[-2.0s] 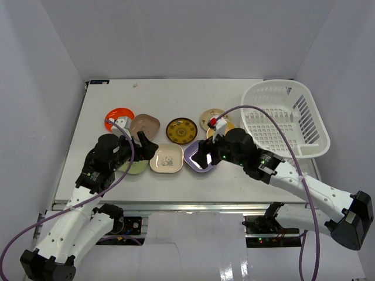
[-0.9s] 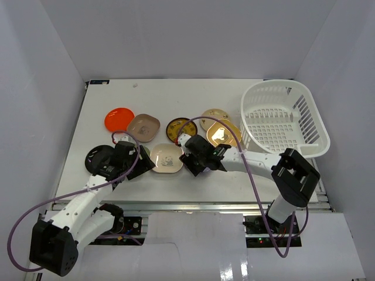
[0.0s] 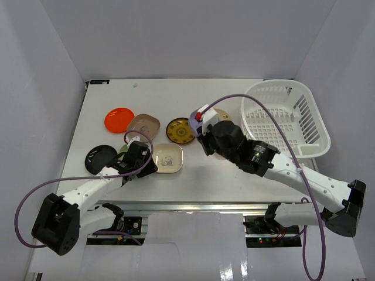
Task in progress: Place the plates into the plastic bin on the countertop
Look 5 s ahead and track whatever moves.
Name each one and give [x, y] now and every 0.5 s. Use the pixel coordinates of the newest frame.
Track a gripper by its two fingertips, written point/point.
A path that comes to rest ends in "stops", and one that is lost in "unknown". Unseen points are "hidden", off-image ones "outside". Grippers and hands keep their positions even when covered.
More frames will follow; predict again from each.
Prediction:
purple square plate: [204, 121] [279, 109] [267, 132] [264, 133] [264, 133] hidden hidden hidden hidden hidden hidden
cream square plate: [166, 158] [173, 165] [182, 150] [222, 125] [267, 113] [265, 128] [264, 133] stops
yellow square plate: [224, 139] [224, 138] [224, 138] [224, 138] [224, 138] [223, 138] [222, 139] [222, 139] [220, 140] [229, 122] [262, 95]
black round plate: [101, 159] [101, 159] [101, 159] [101, 159] [101, 159] [101, 159] [101, 159] [101, 159] [101, 159] [98, 159] [92, 159]
robot's left gripper: [150, 171]/[157, 168] [155, 168]/[155, 168] [159, 156]/[159, 156] [200, 122]/[200, 122] [249, 109]/[249, 109] [242, 108]/[260, 110] [163, 112]/[179, 108] [136, 156]/[149, 152] [135, 164]/[147, 163] [140, 167]/[145, 168] [144, 167]/[144, 167]
robot's right gripper: [199, 137]/[199, 137] [264, 113]/[264, 113] [256, 128]/[269, 129] [271, 97]/[286, 100] [281, 102]/[291, 104] [264, 109]/[275, 109] [209, 136]/[221, 131] [211, 151]/[221, 146] [212, 152]/[213, 151] [206, 141]/[206, 141] [259, 102]/[259, 102]

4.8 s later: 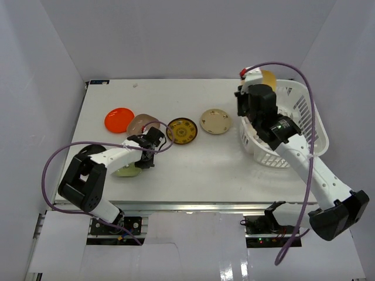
yellow square plate: [261, 85] [265, 117] [262, 134] [259, 135] [260, 135] [260, 135] hidden hidden hidden hidden hidden
green square plate: [129, 163] [160, 136] hidden hidden [256, 132] stops
brown square plate: [144, 128] hidden [144, 128] [144, 128] [144, 128] [144, 128] [144, 128] [144, 128] [143, 122] [143, 111] [150, 94]
yellow patterned round plate with dark rim: [182, 131] [182, 131] [182, 131] [182, 131] [182, 131] [182, 131] [182, 131] [182, 131] [181, 132] [181, 134] [188, 117]
robot's left gripper: [143, 167]/[143, 167] [159, 150]/[159, 150] [216, 118]/[216, 118] [247, 111]/[247, 111] [268, 127]/[268, 127] [249, 104]/[267, 113] [136, 127]/[151, 119] [128, 144]/[138, 132] [139, 140]/[139, 140] [136, 128]/[136, 128] [140, 105]/[140, 105]
robot's right gripper: [240, 99]/[240, 99] [261, 120]/[265, 120] [244, 125]/[256, 127] [266, 101]/[280, 105] [297, 101]/[309, 106] [279, 105]/[291, 108] [216, 121]/[227, 119] [197, 135]/[210, 135] [194, 139]/[204, 142] [193, 134]/[194, 135] [204, 119]/[204, 119]

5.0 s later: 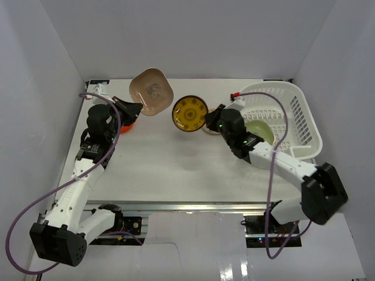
brown square plate: [151, 91] [219, 95] [256, 99] [258, 126] [258, 132] [260, 131] [261, 130] [261, 129] [261, 129] [258, 132] [257, 134]
yellow patterned round plate with dark rim: [190, 114] [246, 126] [260, 134] [260, 135] hidden hidden hidden hidden hidden hidden hidden
beige round plate: [215, 121] [215, 121] [215, 121] [215, 121] [215, 121] [215, 121] [215, 121] [217, 119] [202, 99] [246, 100] [260, 122]
orange round plate: [120, 120] [120, 120] [120, 120] [120, 120] [120, 120] [120, 120] [120, 120] [120, 120] [121, 118] [125, 117] [148, 106]
robot's left gripper: [142, 104]/[142, 104] [203, 102]/[203, 102] [242, 106]/[242, 106] [247, 121]/[254, 122] [219, 91]/[239, 92] [119, 125]/[130, 115] [114, 134]/[121, 123] [115, 134]/[121, 124] [116, 132]/[119, 126] [116, 125]/[116, 125] [129, 115]/[129, 115]
robot's right gripper: [208, 115]/[208, 115] [278, 126]/[278, 126] [277, 130]/[288, 140] [303, 108]/[315, 118] [265, 105]/[276, 107] [203, 120]/[213, 116] [202, 129]/[208, 124] [206, 125]/[206, 124] [190, 116]/[190, 116] [243, 84]/[243, 84] [244, 122]/[256, 120]

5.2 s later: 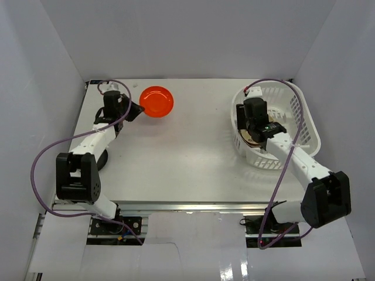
orange round plate: [156, 101] [227, 103] [253, 116] [253, 131] stops
black round plate: [91, 159] [91, 159] [91, 159] [91, 159] [91, 159] [91, 159] [95, 155] [101, 148] [138, 144] [179, 138] [199, 120]
robot's left gripper: [143, 109]/[143, 109] [211, 100]/[211, 100] [247, 124]/[250, 123] [212, 101]/[229, 98] [104, 146]/[112, 130] [94, 178]/[97, 160] [92, 175]/[93, 160] [96, 162]/[96, 162] [135, 142]/[135, 142] [161, 142]/[161, 142] [158, 136]/[168, 132]
robot's right gripper: [244, 120]/[258, 118] [275, 95]/[291, 98] [268, 104]/[284, 106] [254, 107]/[269, 107] [233, 118]/[245, 116] [228, 124]/[239, 121] [223, 130]/[234, 126] [213, 136]/[223, 132] [194, 141]/[208, 134] [186, 139]/[199, 135] [212, 116]/[212, 116]

